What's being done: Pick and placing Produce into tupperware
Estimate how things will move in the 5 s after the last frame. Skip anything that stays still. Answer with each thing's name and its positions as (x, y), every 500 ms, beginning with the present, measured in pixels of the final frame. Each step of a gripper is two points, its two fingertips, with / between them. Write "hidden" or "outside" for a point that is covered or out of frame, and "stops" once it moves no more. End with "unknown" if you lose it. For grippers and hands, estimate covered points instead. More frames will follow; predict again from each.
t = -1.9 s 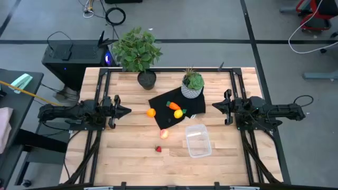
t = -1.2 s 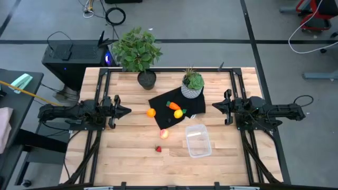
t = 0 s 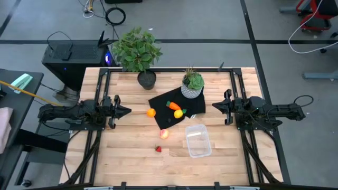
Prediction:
robot's left gripper: (131, 110)/(131, 111) (131, 110)/(131, 111) (131, 110)/(131, 111) (131, 110)/(131, 111) (130, 107)/(129, 108) (122, 102)/(121, 102) (119, 100)/(119, 100) (117, 93)/(117, 93) (124, 82)/(124, 83) (140, 93)/(140, 97) (144, 111)/(144, 118)
robot's right gripper: (213, 104)/(213, 104) (213, 104)/(213, 104) (213, 104)/(213, 104) (213, 104)/(213, 104) (213, 104)/(213, 104) (219, 99)/(219, 98) (228, 90)/(228, 90) (232, 84)/(231, 84) (233, 83)/(233, 82) (218, 82)/(217, 79) (203, 92)/(205, 87)

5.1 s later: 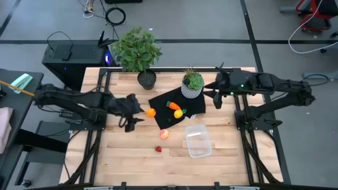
robot's left gripper: (145, 112)/(145, 121) (148, 115)/(148, 127) (151, 107)/(152, 120) (150, 105)/(151, 118) (149, 108)/(150, 120) (150, 108)/(151, 121) (151, 109)/(152, 121) stops

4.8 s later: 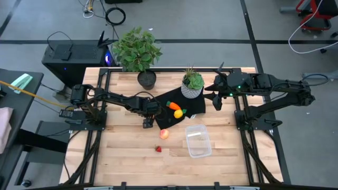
orange toy fruit: hidden hidden (157, 111) (172, 110) (181, 117) (191, 124) (198, 130) (198, 135) (194, 133) (192, 133) (191, 132)
robot's left gripper: (151, 111)/(152, 119) (151, 111)/(152, 119) (156, 108)/(157, 117) (175, 106)/(176, 115) (184, 109)/(184, 119) (194, 120)/(193, 131) (200, 125)/(200, 135) (199, 131)/(198, 141) (195, 127)/(194, 137) stops
robot's right gripper: (202, 96)/(205, 90) (202, 96)/(205, 90) (203, 96)/(205, 90) (204, 93)/(207, 87) (211, 74)/(216, 70) (210, 74)/(215, 70) (209, 75)/(214, 71) stops

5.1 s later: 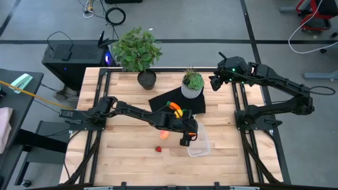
robot's left gripper: (197, 123)/(196, 134) (182, 119)/(183, 129) (165, 121)/(169, 130) (156, 138)/(157, 149) (153, 142)/(151, 152) (155, 140)/(152, 149) (156, 140)/(152, 147) (159, 142)/(154, 149) (159, 144)/(154, 150) stops

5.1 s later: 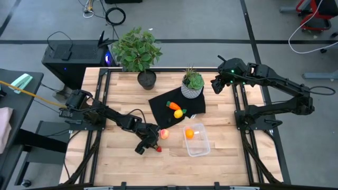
red strawberry: (158, 149) (160, 148) (169, 141) (179, 135) (190, 132) (196, 131) (197, 129) (197, 130) (198, 129) (197, 129) (196, 133)
robot's left gripper: (157, 146)/(155, 149) (157, 147)/(156, 148) (159, 147)/(159, 148) (174, 139)/(174, 140) (188, 132)/(188, 132) (194, 129)/(194, 129) stops

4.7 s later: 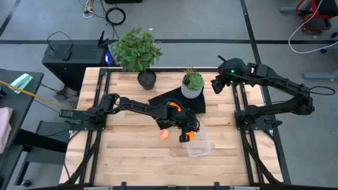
red strawberry: (196, 130) (196, 135) (196, 141) (196, 145) stops
robot's left gripper: (194, 129)/(194, 130) (194, 128)/(194, 130) (196, 127)/(195, 130) (183, 119)/(184, 124) (173, 116)/(175, 121) (169, 112)/(172, 117) (164, 114)/(168, 118) (168, 116)/(172, 120) (169, 116)/(174, 120) (168, 115)/(175, 121) (167, 117)/(173, 123)

